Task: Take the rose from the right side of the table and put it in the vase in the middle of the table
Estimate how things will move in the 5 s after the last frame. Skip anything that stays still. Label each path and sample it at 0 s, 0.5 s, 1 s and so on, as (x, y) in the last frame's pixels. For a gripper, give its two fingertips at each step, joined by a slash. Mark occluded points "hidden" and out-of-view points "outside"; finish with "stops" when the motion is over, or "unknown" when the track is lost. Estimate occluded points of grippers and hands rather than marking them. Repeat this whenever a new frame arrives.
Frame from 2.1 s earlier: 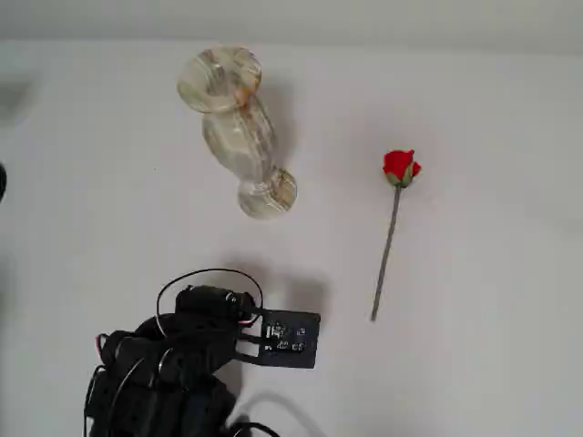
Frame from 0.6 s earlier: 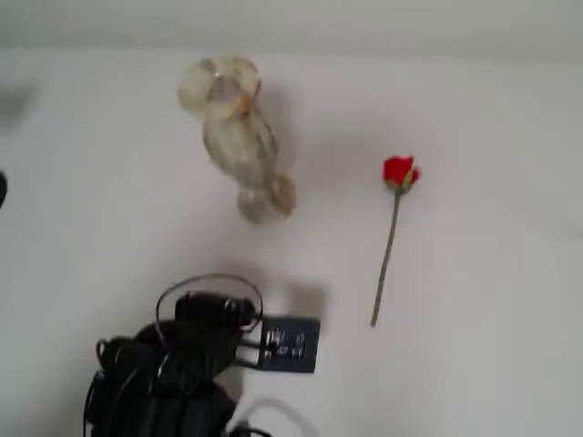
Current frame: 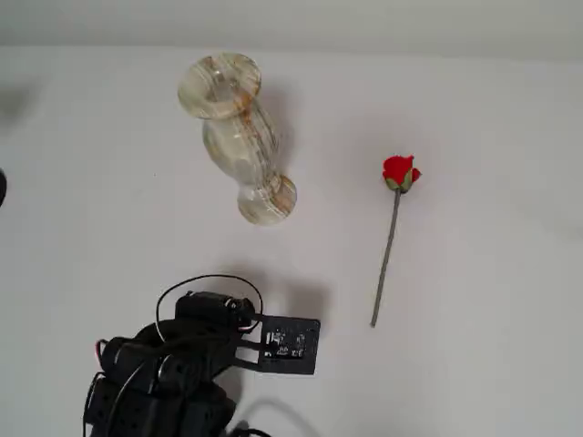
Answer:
red rose: (393, 229) (393, 229) (393, 229) (393, 229) (393, 229) (393, 229) (393, 229) (397, 229) (400, 216) (394, 166) (315, 86)
black robot gripper: (242, 306)/(251, 307) (242, 306)/(251, 307) (244, 258)/(253, 259) (317, 197)/(330, 198) (372, 189)/(398, 185) (385, 192)/(422, 185) (387, 194)/(418, 188) (388, 191)/(401, 187) (387, 171)/(400, 168) (372, 107)/(385, 102) (308, 22)/(322, 15)

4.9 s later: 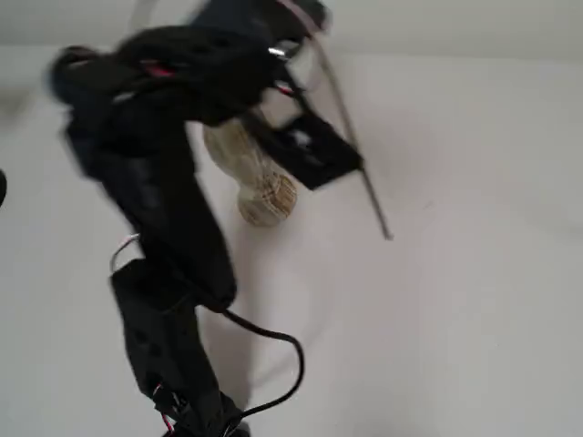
red rose: (342, 102) (209, 20) (155, 3) (164, 12) (183, 23) (202, 34) (220, 47) (239, 59) stops

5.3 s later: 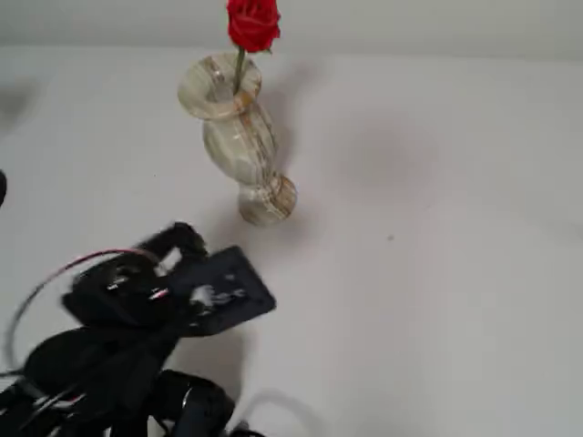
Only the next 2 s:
black robot gripper: (197, 252)/(189, 232) (235, 284)/(243, 279) (246, 305)/(255, 303) (248, 306)/(257, 305) (249, 307)/(258, 306)

